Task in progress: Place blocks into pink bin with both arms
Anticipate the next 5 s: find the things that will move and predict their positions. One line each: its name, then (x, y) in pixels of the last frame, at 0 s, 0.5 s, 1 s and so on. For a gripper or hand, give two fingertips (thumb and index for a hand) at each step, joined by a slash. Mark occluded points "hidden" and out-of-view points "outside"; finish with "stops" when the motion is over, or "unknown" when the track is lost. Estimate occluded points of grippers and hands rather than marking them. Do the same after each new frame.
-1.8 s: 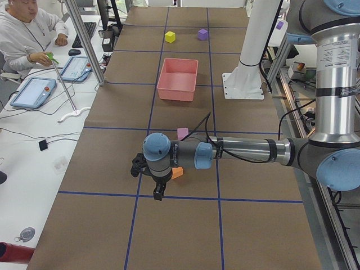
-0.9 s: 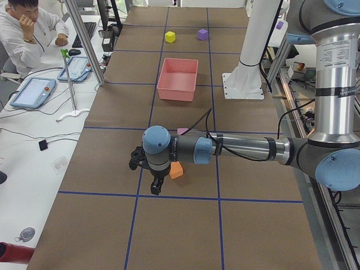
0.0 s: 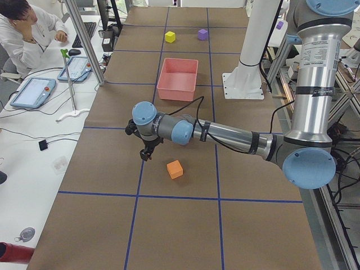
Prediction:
orange block: (175, 169) (175, 169) (175, 169) (175, 170) (175, 170) (175, 166) (176, 140) (176, 111) (177, 81) (180, 76) (183, 73)
hand on the left: (24, 21)/(15, 20) (23, 20)/(19, 18) (23, 19)/(22, 17) (22, 19)/(24, 16) (23, 21)/(23, 18) (25, 23)/(25, 18) (26, 24)/(26, 18) (27, 25)/(26, 18) stops
robot's left gripper: (150, 158)/(161, 144) (158, 162)/(172, 152) (166, 167)/(180, 158) (168, 173)/(183, 165) (167, 175)/(181, 167) (168, 170)/(178, 165) (161, 144)/(169, 136) (162, 109)/(167, 100) (174, 84)/(176, 76) (184, 72)/(185, 66) (183, 72)/(186, 62)
robot's right gripper: (175, 5)/(175, 0) (175, 5)/(175, 0) (175, 5)/(175, 0) (175, 5)/(175, 0) (176, 5)/(175, 0) (176, 5)/(175, 0) (174, 5)/outside (172, 7)/(172, 2) (171, 12)/(171, 7) (170, 18)/(169, 13) (168, 24)/(166, 18)

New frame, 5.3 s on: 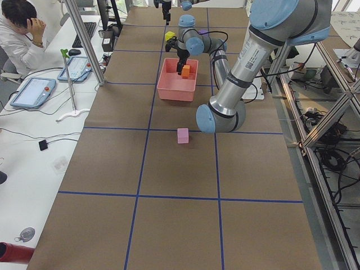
yellow block: (170, 37) (170, 37) (170, 37) (170, 37) (170, 37) (169, 36) (167, 35) (168, 37) (174, 49) (180, 61) (183, 68)
hand on the left: (29, 25)/(29, 19) (29, 27)/(30, 21) (26, 26)/(25, 20) (21, 26)/(19, 19) (15, 26)/(13, 19) (13, 24)/(11, 17) (11, 23)/(10, 15) (10, 21)/(9, 14) (10, 21)/(9, 14) (11, 21)/(10, 14) (14, 22)/(14, 14)
robot's left gripper: (179, 76)/(184, 67) (159, 103)/(169, 94) (145, 132)/(158, 121) (143, 137)/(156, 126) (143, 138)/(156, 127) (143, 138)/(156, 127) (143, 138)/(156, 127) (144, 139)/(156, 127) (146, 143)/(155, 129) (148, 144)/(157, 130) (153, 141)/(160, 127)
robot's right gripper: (167, 25)/(164, 20) (167, 27)/(163, 22) (171, 30)/(164, 26) (173, 34)/(166, 30) (174, 37)/(167, 33) (174, 39)/(168, 36) (171, 39)/(167, 37) (170, 38)/(167, 35) (175, 46)/(175, 43) (181, 60)/(182, 55) (182, 66)/(185, 59)

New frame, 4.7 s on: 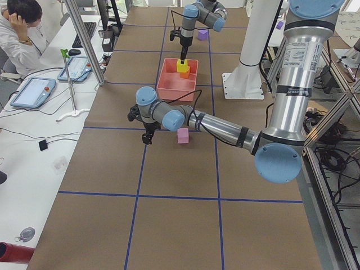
yellow block: (182, 66) (183, 70) (184, 74) (184, 78) (184, 78) (184, 78) (184, 78) (184, 78) (184, 78) (184, 78) hidden
pink block: (183, 136) (183, 136) (183, 136) (183, 136) (183, 136) (183, 133) (182, 112) (182, 91) (182, 76) (186, 86) hidden
hand on the left: (11, 21)/(11, 15) (17, 22)/(17, 14) (23, 23)/(23, 13) (29, 23)/(28, 13) (23, 25)/(21, 16) (17, 26)/(15, 19) (15, 24)/(15, 16) (13, 22)/(14, 13) stops
robot's left gripper: (150, 143)/(159, 130) (156, 141)/(162, 127) (170, 143)/(173, 128) (181, 138)/(182, 125) (184, 142)/(185, 130) (185, 141)/(186, 131) (187, 124)/(188, 117) (185, 89)/(186, 82) (185, 78)/(186, 72) (182, 77)/(184, 68) (173, 91)/(178, 82)
robot's right gripper: (182, 64)/(184, 59) (182, 65)/(184, 58) (174, 56)/(175, 48) (168, 43)/(167, 36) (167, 41)/(166, 34) (167, 39)/(165, 32) (170, 31)/(167, 24) (177, 25)/(174, 19) (185, 25)/(181, 19) (188, 24)/(184, 19) (192, 25)/(187, 20)

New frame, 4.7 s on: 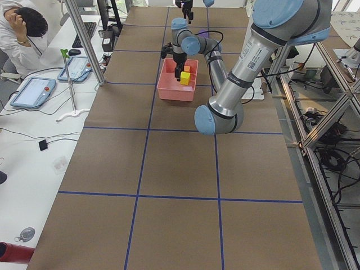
purple block: (202, 34) (202, 34) (202, 34) (202, 34) (202, 34) (201, 34) (192, 34) (183, 34) (179, 42) (178, 53) (176, 64)
hand on the left: (11, 21)/(13, 13) (11, 21)/(13, 13) (11, 21)/(13, 13) (11, 21)/(13, 12) (10, 23)/(12, 16) (10, 23)/(10, 19) (9, 22)/(8, 16) (9, 20)/(5, 14) (10, 20)/(5, 13) (11, 20)/(7, 14) (12, 21)/(9, 14)
robot's left gripper: (179, 81)/(182, 72) (166, 99)/(174, 91) (153, 119)/(164, 110) (150, 123)/(162, 114) (150, 123)/(162, 113) (151, 123)/(162, 113) (152, 124)/(162, 113) (147, 137)/(154, 124) (136, 165)/(145, 150) (135, 175)/(145, 158) (135, 176)/(145, 159)
robot's right gripper: (189, 24)/(185, 19) (195, 26)/(189, 22) (200, 29)/(194, 25) (202, 32)/(196, 28) (204, 36)/(198, 31) (204, 37)/(199, 34) (199, 39)/(195, 36) (184, 38)/(181, 35) (176, 38)/(175, 35) (174, 54)/(175, 50) (175, 69)/(176, 64)

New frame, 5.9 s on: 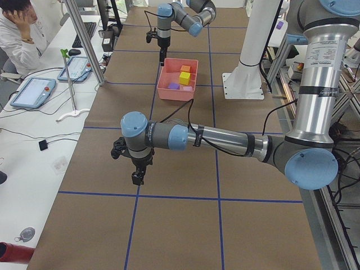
hand on the left: (12, 19)/(8, 11) (22, 22)/(18, 13) (19, 22)/(15, 13) (14, 20)/(11, 13) (10, 20)/(7, 13) (9, 23)/(4, 17) (15, 24)/(11, 18) (28, 23)/(29, 13) (16, 21)/(18, 11) (11, 21)/(13, 11) (19, 23)/(19, 14)
robot's left gripper: (142, 183)/(150, 165) (151, 192)/(158, 173) (152, 193)/(159, 174) (155, 195)/(162, 175) (156, 193)/(163, 173) (158, 193)/(165, 173) stops
robot's right gripper: (163, 66)/(165, 59) (153, 40)/(153, 34) (152, 19)/(150, 14) (161, 9)/(159, 3) (173, 2)/outside outside stops

